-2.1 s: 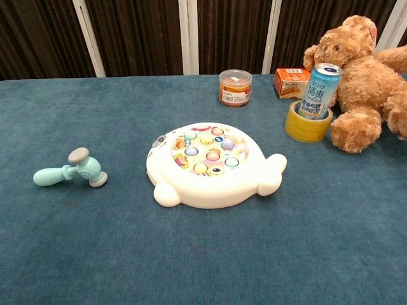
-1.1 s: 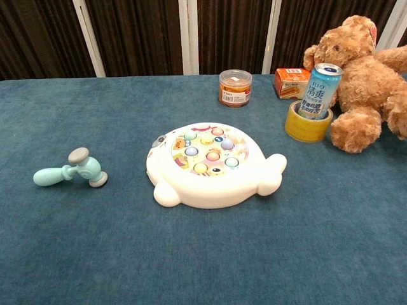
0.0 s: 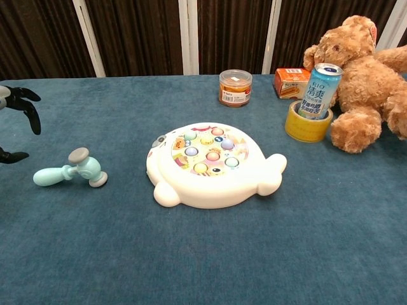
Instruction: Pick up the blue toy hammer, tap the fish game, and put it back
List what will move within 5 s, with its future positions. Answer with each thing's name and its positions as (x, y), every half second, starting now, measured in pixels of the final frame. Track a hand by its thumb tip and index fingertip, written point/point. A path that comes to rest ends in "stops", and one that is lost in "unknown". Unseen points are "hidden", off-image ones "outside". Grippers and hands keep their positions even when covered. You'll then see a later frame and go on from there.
light blue toy hammer: (73, 170) (73, 170) (73, 170) (73, 170) (74, 169) (74, 166) (79, 145) (94, 103) (131, 84) (161, 96) (168, 104)
five-fingered robot hand: (28, 155)/(38, 133) (55, 165)/(58, 149) (66, 170)/(67, 156) (72, 174)/(74, 159) (76, 175)/(78, 161) (77, 172)/(78, 161) (83, 152)/(80, 141) (97, 110)/(94, 99) (134, 90)/(131, 80) (165, 101)/(160, 91) (171, 110)/(165, 99)

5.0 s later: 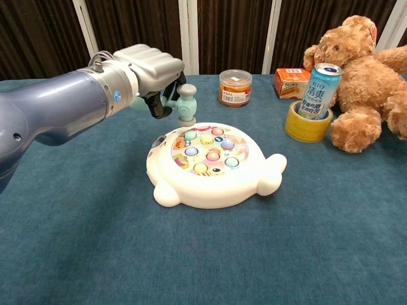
light blue toy hammer: (168, 104) (168, 114) (171, 110) (181, 99) (192, 107) (193, 116) (190, 106) (147, 93) (71, 104) (51, 132) (57, 149)
five-fingered robot hand: (171, 110)/(165, 99) (170, 119)/(165, 109) (174, 114)/(169, 104) (185, 105)/(181, 93) (193, 114)/(190, 102) (193, 121)/(192, 110) (191, 112)/(189, 101) (151, 101)/(147, 89) (77, 111)/(72, 100) (55, 138)/(51, 127) (62, 155)/(58, 144)

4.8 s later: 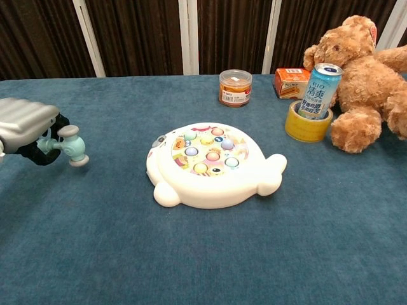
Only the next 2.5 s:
light blue toy hammer: (55, 146) (61, 154) (64, 158) stops
five-fingered robot hand: (60, 151)/(55, 140) (65, 160)/(61, 150) (65, 169)/(62, 151) (62, 174)/(63, 147) (55, 174)/(72, 123) outside

